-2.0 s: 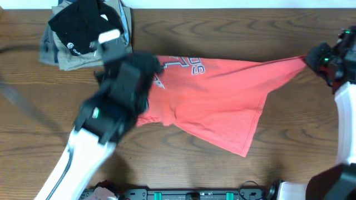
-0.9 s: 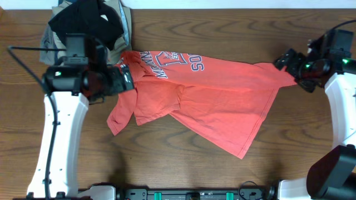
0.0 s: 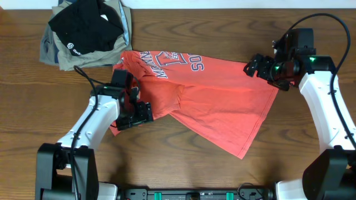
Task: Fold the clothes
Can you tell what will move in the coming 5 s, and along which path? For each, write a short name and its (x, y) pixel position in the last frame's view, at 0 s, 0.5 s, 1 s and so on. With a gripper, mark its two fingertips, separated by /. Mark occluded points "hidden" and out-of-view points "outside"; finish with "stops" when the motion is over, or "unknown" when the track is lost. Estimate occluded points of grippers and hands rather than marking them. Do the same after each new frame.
robot's left gripper: (133, 125)/(153, 120) (135, 124)/(153, 119) (144, 121)/(147, 120) (143, 124)/(143, 124) (153, 100)/(154, 100) (121, 17)/(136, 12) (128, 63)/(153, 55) (118, 111)/(146, 106) (120, 121)/(147, 116) stops
robot's right gripper: (245, 69)/(268, 79) (246, 70)/(269, 80) (247, 70)/(270, 80) (248, 71)/(271, 82) (248, 72)/(271, 82) (248, 76)/(271, 86) (248, 80)/(271, 91) (235, 99)/(259, 107) (234, 127)/(250, 132) (239, 143)/(256, 150) (237, 149)/(253, 156)

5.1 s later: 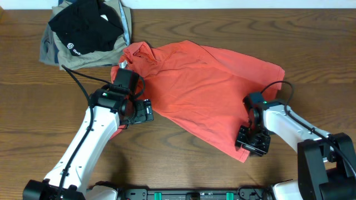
red T-shirt: (200, 91) (204, 93) (210, 97) (216, 100) (223, 104) (225, 105) (225, 105) (224, 105) (220, 105) (217, 104) (214, 104)
robot's left gripper: (121, 120)/(148, 115) (121, 120)/(147, 115) (121, 120)/(147, 115) (129, 119)/(155, 115) (148, 126)/(173, 121) (150, 125)/(172, 118) (159, 126)/(171, 121) (162, 123)/(164, 122) (137, 116)/(138, 115) (100, 95)/(111, 88) (98, 117)/(121, 102)
robot's right gripper: (238, 151)/(249, 155) (249, 154)/(249, 154) (298, 136)/(298, 136) (307, 133)/(307, 133) stops

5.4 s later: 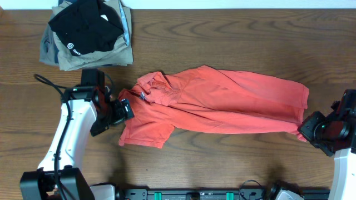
red T-shirt: (212, 104) (212, 104) (210, 105) (208, 108) (207, 110) (206, 111) (205, 119) (205, 124) (201, 128) stops
robot's left gripper: (106, 128)/(131, 117) (111, 140)/(131, 132) (117, 141)/(129, 136) (119, 148)/(119, 148) (109, 148)/(109, 148) (118, 162)/(119, 162) (114, 162)/(115, 162) (99, 162)/(100, 161) (91, 169)/(114, 154) (90, 153)/(112, 138) (106, 123)/(126, 111)
robot's right gripper: (307, 131)/(307, 131) (304, 132)/(304, 133) (303, 130)/(303, 131) (303, 130)/(303, 130) (305, 129)/(305, 129) (306, 127)/(306, 127) (305, 126)/(305, 126) (290, 133)/(290, 133) (284, 124)/(298, 138) (279, 116)/(301, 136) (277, 116)/(299, 136)

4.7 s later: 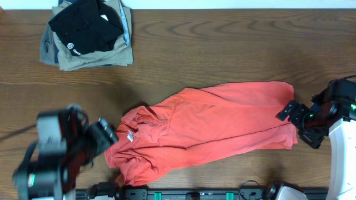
robot's left gripper: (92, 142)/(114, 128) (111, 124)/(130, 114) (117, 121)/(131, 114) (121, 126)/(134, 117) (124, 122)/(135, 115) (129, 118)/(130, 118) (127, 113)/(128, 113) stops
robot's right gripper: (278, 116)/(299, 135) (277, 117)/(298, 136) (277, 116)/(299, 134) (277, 115)/(299, 133) (277, 115)/(299, 133) (277, 115)/(299, 133) (282, 100)/(304, 117) (291, 96)/(310, 113) (296, 100)/(304, 111) (292, 97)/(301, 107) (292, 103)/(296, 107)

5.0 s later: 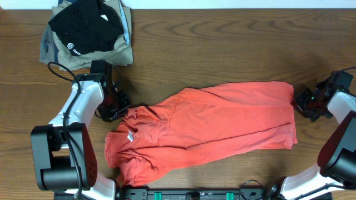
red T-shirt: (200, 128) (199, 128) (198, 128) (195, 129) (193, 122) (198, 98) (198, 91) (197, 95) (193, 106) stops
robot's left gripper: (125, 115)/(126, 114) (125, 116)/(126, 116) (118, 107)/(119, 107) (106, 109)/(107, 108) (82, 61)/(83, 60) (91, 10)/(92, 10) (103, 5)/(103, 5) (110, 23)/(111, 23) (112, 52)/(113, 51) (108, 70)/(109, 69) (104, 80)/(114, 75)
robot's right gripper: (293, 104)/(295, 107) (294, 106)/(294, 106) (302, 100)/(302, 100) (317, 96)/(317, 96) (340, 75)/(340, 75) (344, 55)/(344, 55) (332, 54)/(332, 54) (322, 60)/(322, 60) (311, 76)/(311, 76) (307, 86)/(307, 86) (295, 80)/(313, 100)

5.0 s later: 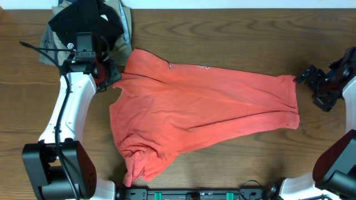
robot's left gripper: (104, 80)/(114, 75) (101, 75)/(118, 68) (107, 81)/(125, 76) (109, 85)/(124, 81) (120, 86)/(120, 85) (114, 81)/(115, 81) (126, 92)/(127, 92) (124, 104)/(128, 103) (121, 109)/(126, 107) (109, 119)/(131, 113) (105, 127)/(129, 120)
robot's right gripper: (295, 80)/(313, 100) (293, 82)/(312, 101) (287, 82)/(306, 98) (285, 81)/(305, 98) (284, 84)/(304, 101) (282, 87)/(302, 103) (282, 88)/(301, 104) (281, 89)/(301, 105) (283, 95)/(297, 106) (286, 99)/(302, 112) (275, 116)/(291, 128)

